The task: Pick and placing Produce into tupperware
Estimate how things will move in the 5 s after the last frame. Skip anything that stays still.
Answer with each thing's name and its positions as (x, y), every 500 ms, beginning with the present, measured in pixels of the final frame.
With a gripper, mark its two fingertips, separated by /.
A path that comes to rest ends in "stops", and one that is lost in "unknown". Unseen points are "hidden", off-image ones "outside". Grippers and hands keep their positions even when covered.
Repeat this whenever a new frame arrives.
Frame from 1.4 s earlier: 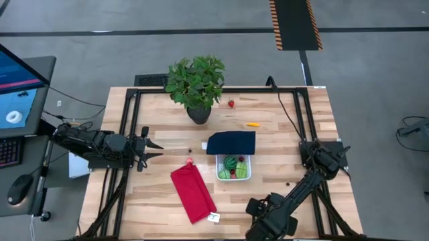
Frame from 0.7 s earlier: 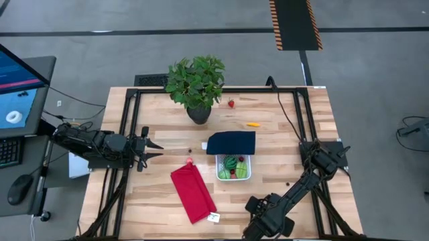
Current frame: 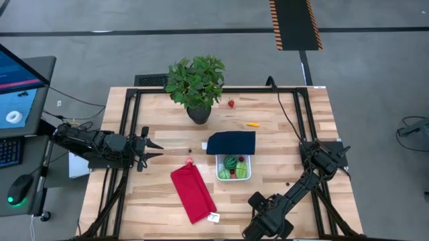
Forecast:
robot's right gripper: (266, 208)/(276, 218) (266, 209)/(275, 218) (268, 209)/(276, 216) (267, 211)/(270, 213) (265, 210)/(265, 210) (259, 199)/(259, 200) (246, 177)/(246, 178) (239, 166)/(241, 167) (245, 177)/(251, 180) (262, 194)/(266, 199) (269, 195)/(276, 203)

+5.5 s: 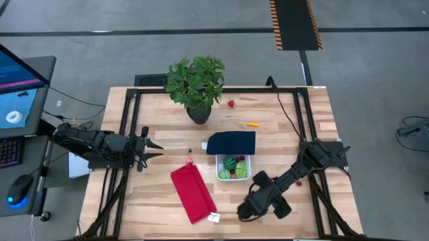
robot's right gripper: (273, 186)/(281, 196) (280, 184)/(287, 194) (284, 181)/(291, 191) (284, 179)/(291, 189) (283, 179)/(288, 186) (285, 183)/(285, 184) (285, 184)/(287, 188) (285, 180)/(292, 192) (288, 181)/(294, 192) (289, 183)/(292, 189) (288, 186)/(288, 186)

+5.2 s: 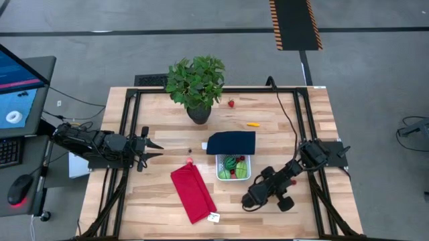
red raspberry: (294, 182) hidden hidden hidden hidden hidden (233, 173) stops
robot's right gripper: (284, 187)/(284, 187) (273, 185)/(273, 185) (267, 180)/(267, 180) (260, 172)/(260, 172) (239, 166)/(240, 166) (241, 164)/(243, 165) (267, 183)/(270, 184) (286, 200)/(289, 202) (288, 183)/(295, 190) (288, 170)/(299, 184) (290, 167)/(300, 182)

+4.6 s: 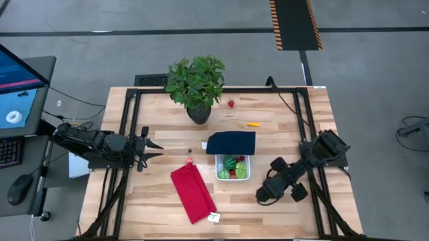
robot's right gripper: (289, 169)/(300, 183) (291, 166)/(301, 181) (291, 165)/(300, 178) (291, 168)/(296, 175) (292, 172)/(293, 173) (283, 170)/(285, 172) (264, 164)/(267, 166) (239, 166)/(242, 166) (231, 166)/(233, 165) (227, 161)/(232, 161) (231, 163)/(241, 162)

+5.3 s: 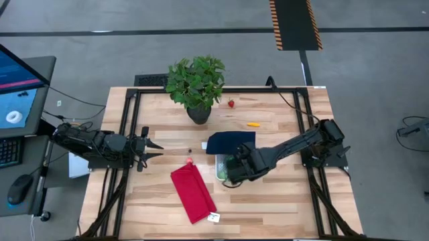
robot's right gripper: (240, 163)/(251, 161) (258, 152)/(267, 152) (253, 127)/(259, 137) (237, 115)/(240, 127) (240, 111)/(240, 120) (252, 116)/(250, 126) (256, 117)/(255, 126) (258, 123)/(255, 132) (257, 119)/(256, 128) (255, 121)/(254, 129) (256, 124)/(256, 126)

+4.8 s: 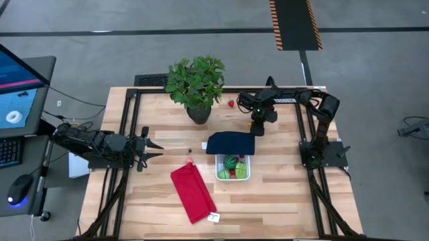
yellow toy corn: (254, 124) (255, 123) (255, 117) (246, 127) (240, 143) (238, 161) (237, 172) stops
robot's right gripper: (256, 124)/(255, 127) (255, 123)/(255, 125) (254, 116)/(255, 118) (247, 117)/(249, 118) (235, 146)/(237, 146) (235, 165)/(237, 165) (234, 165)/(241, 167) (234, 144)/(244, 143) (237, 105)/(246, 102) (236, 95)/(245, 92) (244, 99)/(253, 97)

